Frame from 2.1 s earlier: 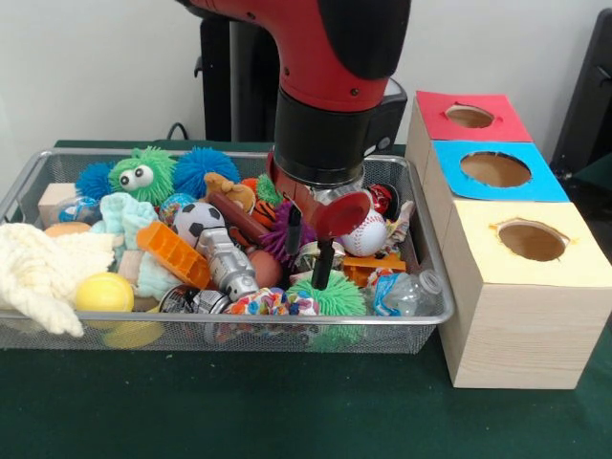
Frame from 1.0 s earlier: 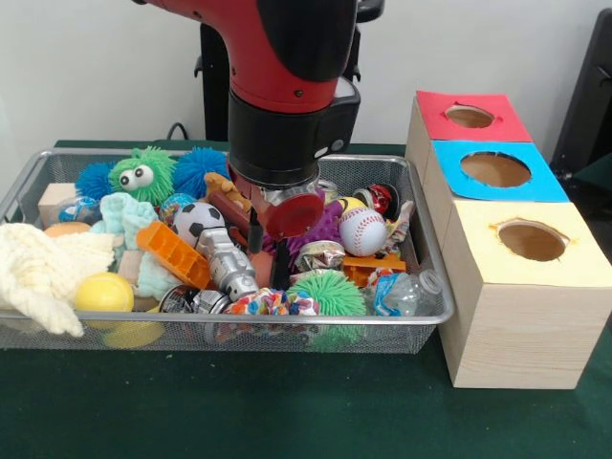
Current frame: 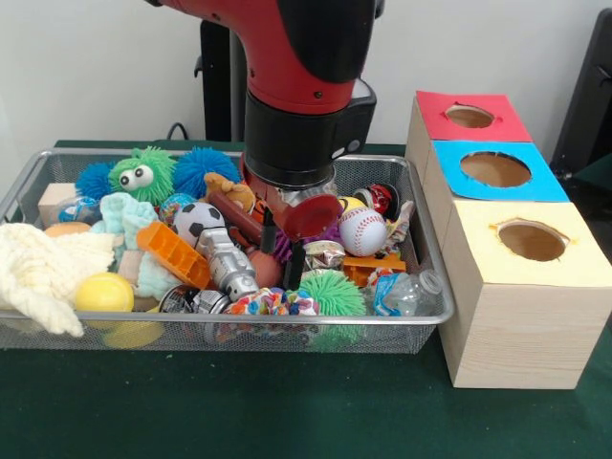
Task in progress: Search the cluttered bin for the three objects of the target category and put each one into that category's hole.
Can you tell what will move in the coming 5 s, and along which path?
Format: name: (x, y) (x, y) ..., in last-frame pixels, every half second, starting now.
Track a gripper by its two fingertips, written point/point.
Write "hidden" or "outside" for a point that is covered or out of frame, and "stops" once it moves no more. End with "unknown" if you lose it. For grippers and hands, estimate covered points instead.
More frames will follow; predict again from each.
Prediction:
gripper: (281, 277)/(262, 252) (286, 280)/(267, 254) (288, 293)/(268, 267) (291, 297)/(271, 271) (305, 298)/(284, 272) (315, 298)/(292, 272) (296, 298)/(275, 272) (264, 297)/(246, 270) (270, 309)/(251, 282) (270, 326)/(250, 300) (270, 331)/(249, 304)

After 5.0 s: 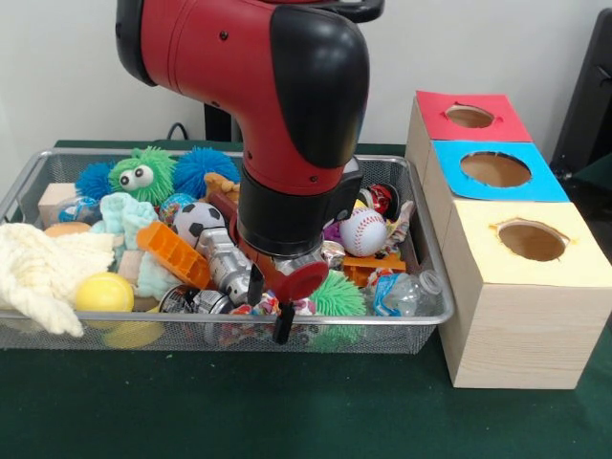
crumpled multicolored paper: (270, 315) (270, 315) (269, 316) (269, 315) (269, 311) (270, 302) (270, 302) (270, 305) (270, 315) stops
silver toy robot: (229, 267) (229, 267) (227, 267) (227, 267) (227, 263) (227, 254) (227, 254) (227, 256) (227, 266) stops
gripper: (270, 331)/(250, 304) (263, 334)/(243, 308) (254, 330)/(249, 323) (254, 330)/(248, 323) (257, 319)/(251, 312) (256, 309)/(250, 302) (257, 310)/(250, 303) (256, 318)/(250, 311) (256, 328)/(250, 322) stops

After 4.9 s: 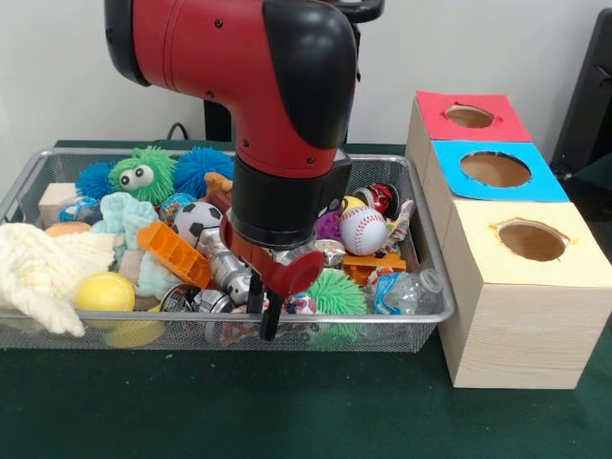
gripper: (256, 328)/(250, 322) (256, 328)/(250, 322) (257, 332)/(241, 318) (247, 335)/(224, 314) (249, 322)/(225, 301) (263, 305)/(237, 285) (263, 300)/(237, 280) (261, 300)/(235, 279) (259, 289)/(233, 269) (255, 288)/(229, 269) (255, 292)/(228, 273)

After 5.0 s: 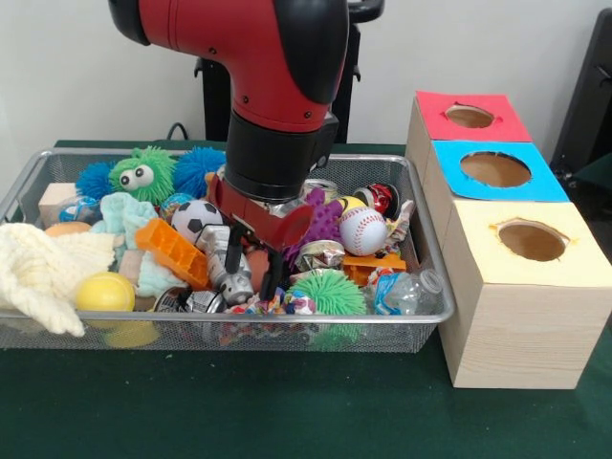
crumpled multicolored paper: (270, 315) (270, 315) (270, 317) (271, 318) (271, 318) (271, 318) (280, 315) (292, 312) (297, 312) (296, 313) (292, 316)
silver toy robot: (226, 265) (227, 267) (232, 269) (236, 275) (236, 275) (236, 275) (244, 274) (252, 274) (255, 275) (254, 278) (249, 275)
gripper: (255, 292)/(228, 273) (254, 298)/(227, 279) (253, 311)/(226, 292) (253, 319)/(227, 300) (253, 322)/(227, 303) (253, 321)/(227, 302) (267, 316)/(240, 297) (298, 315)/(269, 297) (301, 313)/(272, 296) (300, 319)/(271, 301) (295, 331)/(266, 313)

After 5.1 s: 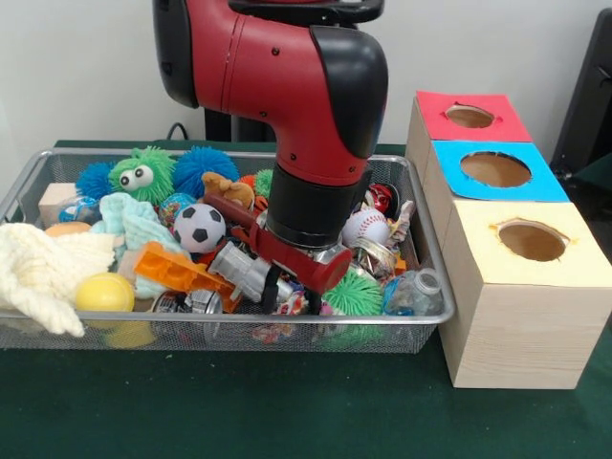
crumpled multicolored paper: (292, 317) (286, 319) (287, 313) (292, 300) (293, 290) (296, 278) (302, 262) (307, 250) (319, 246) (355, 241) (385, 228)
silver toy robot: (249, 274) (243, 279) (242, 275) (242, 271) (242, 271) (250, 281) (254, 285) stops
gripper: (294, 331)/(265, 313) (278, 329)/(278, 329) (279, 325)/(279, 325) (284, 285)/(284, 285) (284, 269)/(284, 269) (287, 260)/(287, 260) (295, 235)/(295, 235) (296, 220)/(296, 220) (311, 218)/(311, 218) (345, 215)/(345, 215) (380, 200)/(380, 200)

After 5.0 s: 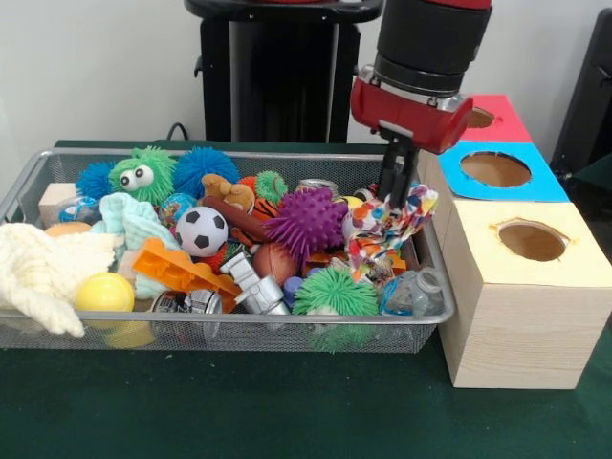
crumpled multicolored paper: (388, 227) (421, 221) (436, 204) (458, 192) (478, 186) (497, 180) (510, 191) (528, 219) (533, 223) (567, 224) (577, 224)
gripper: (384, 199)/(384, 199) (413, 195)/(413, 195) (453, 186)/(453, 186) (484, 179)/(484, 179) (503, 166)/(503, 166) (510, 153)/(510, 153) (520, 163)/(520, 163) (541, 197)/(541, 197) (548, 206)/(548, 206) (586, 190)/(586, 190) (586, 187)/(586, 187)

